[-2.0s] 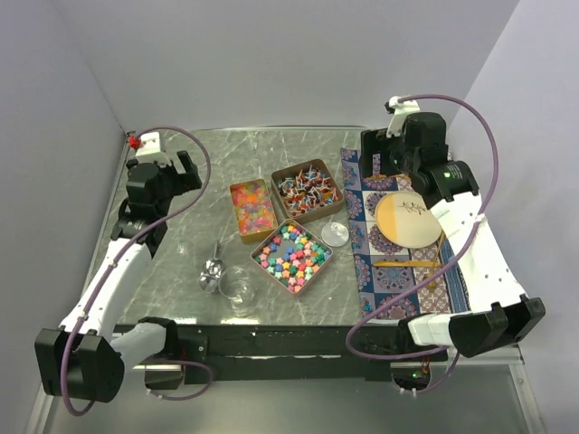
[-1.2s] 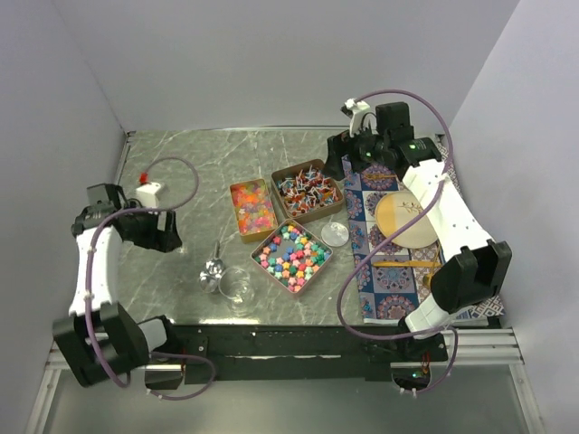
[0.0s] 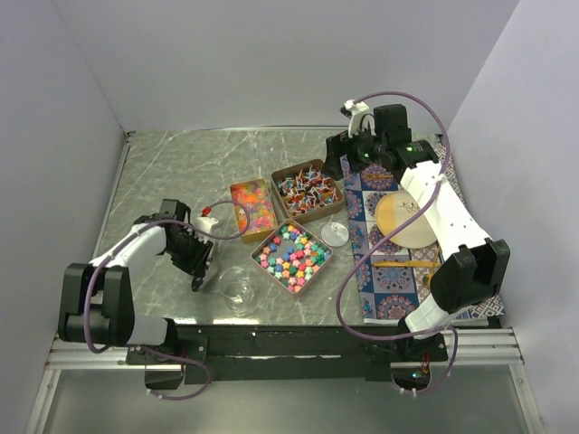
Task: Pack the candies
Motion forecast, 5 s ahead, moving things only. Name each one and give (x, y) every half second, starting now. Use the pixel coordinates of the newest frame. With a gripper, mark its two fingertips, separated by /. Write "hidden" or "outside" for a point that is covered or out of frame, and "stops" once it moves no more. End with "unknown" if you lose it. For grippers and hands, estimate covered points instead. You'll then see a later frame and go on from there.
metal scoop: (210, 269) (204, 275) (204, 259) (210, 215) (204, 253) (204, 245) (203, 243) (206, 243) (205, 244) (194, 203) (223, 219)
robot's left gripper: (196, 272)/(203, 276) (196, 270)/(196, 270) (197, 251)/(197, 251) (204, 208)/(204, 208) (199, 246)/(199, 246) (192, 242)/(199, 250) (191, 237)/(198, 242) (198, 249)/(205, 252) (199, 255)/(201, 256) (192, 206)/(193, 207) (224, 223)/(224, 225)
robot's right gripper: (322, 170)/(345, 158) (323, 172)/(346, 159) (318, 181)/(331, 157) (296, 192)/(299, 165) (294, 205)/(299, 181) (295, 202)/(302, 178) (296, 202)/(304, 177) (294, 202)/(303, 177) (292, 202)/(301, 176) (270, 188)/(272, 162) (263, 202)/(261, 179)

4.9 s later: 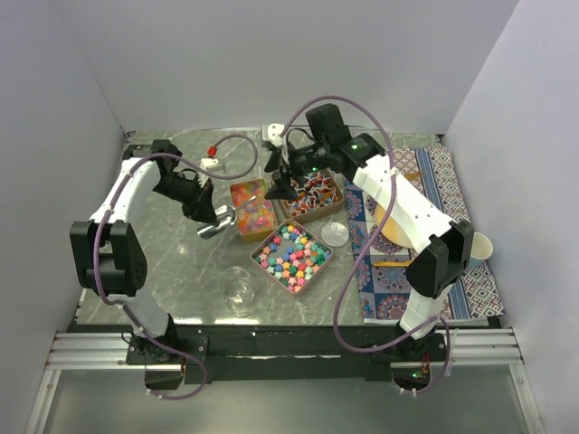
metal scoop: (222, 219) (230, 221) (235, 221) (235, 221) (236, 217) (285, 220) (326, 242) (324, 242) (323, 244) (296, 264) (284, 262)
robot's left gripper: (219, 222)/(219, 223) (228, 225)/(228, 226) (232, 225)/(233, 226) (232, 225)/(233, 226) (229, 215)/(233, 219) (205, 189)/(221, 198) (207, 220)/(221, 228) (206, 224)/(220, 232) stops
robot's right gripper: (264, 198)/(263, 172) (259, 210)/(256, 191) (255, 213)/(253, 198) (253, 216)/(252, 205) (253, 214)/(253, 212) (306, 216)/(306, 213) (340, 232)/(339, 230) (331, 232)/(329, 229) (332, 236)/(331, 233) (316, 263)/(316, 260) (304, 262)/(304, 259)

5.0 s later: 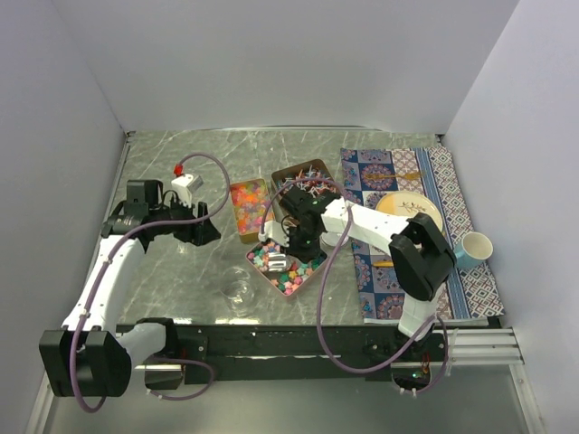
metal scoop: (283, 262) (270, 260) (275, 253) (273, 244) (267, 250) (259, 267) (257, 264) (273, 234) (289, 204) (316, 179) (310, 178)
robot's left gripper: (205, 227)/(220, 234) (205, 224)/(220, 229) (205, 220)/(221, 225) (199, 210)/(218, 215) (175, 201)/(199, 198) (167, 206)/(192, 202) (165, 209)/(191, 205) (163, 209)/(189, 204) (164, 206)/(189, 201) (188, 204)/(207, 199) (188, 202)/(208, 198)
robot's right gripper: (304, 262)/(304, 260) (296, 272)/(297, 270) (299, 269)/(300, 266) (303, 246)/(303, 243) (303, 245)/(302, 242) (288, 254)/(287, 251) (287, 252)/(286, 249) (286, 246)/(285, 243) (290, 239)/(289, 236) (358, 175)/(358, 172) (347, 162)/(347, 160)

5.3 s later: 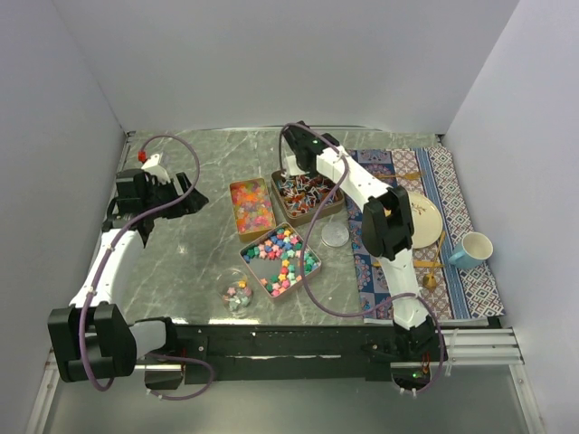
metal scoop: (306, 178) (308, 186) (310, 193) (309, 196) (308, 197) (302, 197) (297, 196) (299, 191) (299, 175) (283, 174) (267, 182)
tin of lollipops: (308, 193) (308, 193) (309, 193) (309, 192) (309, 192) (307, 192) (305, 192) (299, 192) stops
robot's left gripper: (187, 203)/(207, 199) (186, 203)/(206, 199) (186, 208)/(205, 203) (186, 208)/(205, 203) (187, 205)/(205, 199) (185, 202)/(205, 197) (182, 200)/(201, 195) (183, 203)/(202, 197) (214, 194)/(229, 191) (239, 184)/(247, 176) (247, 181)/(252, 174)
robot's right gripper: (343, 157)/(343, 155) (348, 159)/(346, 157) (345, 171)/(344, 169) (344, 190)/(344, 187) (349, 195)/(349, 193) (341, 186)/(340, 183) (335, 182)/(334, 180) (342, 191)/(342, 189) (338, 189)/(339, 187) (324, 184)/(324, 181) (308, 190)/(309, 187)

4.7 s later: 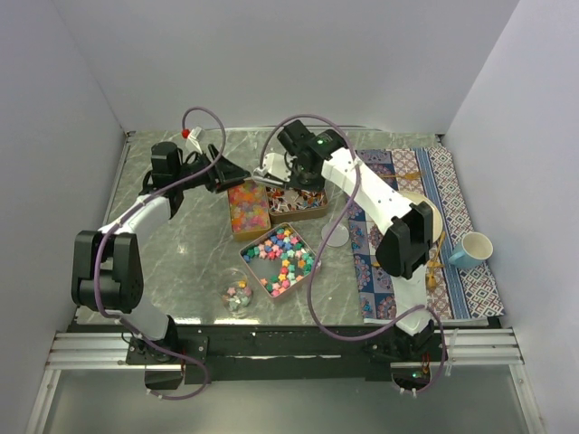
metal scoop: (271, 181) (267, 184) (271, 187) (271, 186) (271, 188) (282, 186) (302, 184) (311, 185) (301, 185) (289, 184) (288, 189)
robot's left gripper: (243, 180)/(249, 173) (252, 184)/(255, 180) (259, 186)/(260, 186) (258, 187)/(258, 187) (258, 189)/(258, 188) (255, 187)/(257, 179) (201, 169)/(211, 159) (201, 177)/(211, 168) (202, 184)/(213, 175) stops
robot's right gripper: (315, 190)/(316, 187) (302, 188)/(303, 185) (299, 197)/(300, 194) (296, 197)/(297, 192) (292, 196)/(294, 189) (292, 189)/(293, 186) (321, 186)/(322, 183) (331, 181)/(331, 179) (326, 183)/(326, 180) (312, 180)/(312, 178) (315, 191)/(314, 188)

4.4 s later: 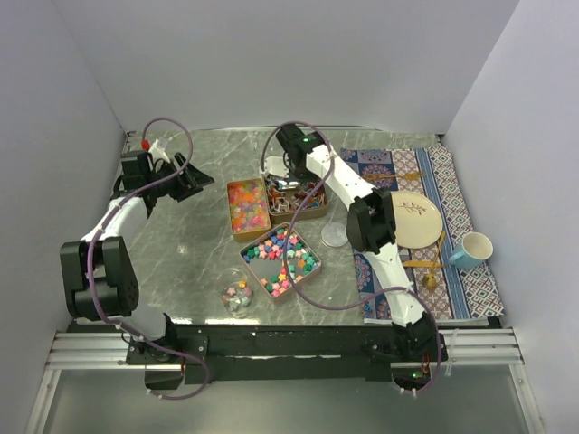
metal scoop: (289, 184) (288, 188) (288, 193) (289, 194) (289, 186) (289, 190) (258, 235) (250, 262) (244, 280) (238, 274) (274, 246)
robot's left gripper: (202, 188)/(213, 179) (202, 187)/(212, 179) (201, 187)/(212, 179) (202, 192)/(213, 184) (201, 196)/(213, 189) (195, 193)/(209, 185) (166, 189)/(182, 179) (165, 197)/(181, 186) (163, 195)/(179, 184) (166, 196)/(181, 185) (177, 210)/(191, 198)
robot's right gripper: (314, 180)/(314, 178) (315, 191)/(314, 188) (314, 195)/(313, 193) (312, 202)/(312, 199) (312, 192)/(312, 189) (320, 196)/(320, 194) (291, 232)/(290, 229) (283, 246)/(281, 243) (282, 249)/(280, 246) (273, 234)/(271, 231) (331, 238)/(329, 235)

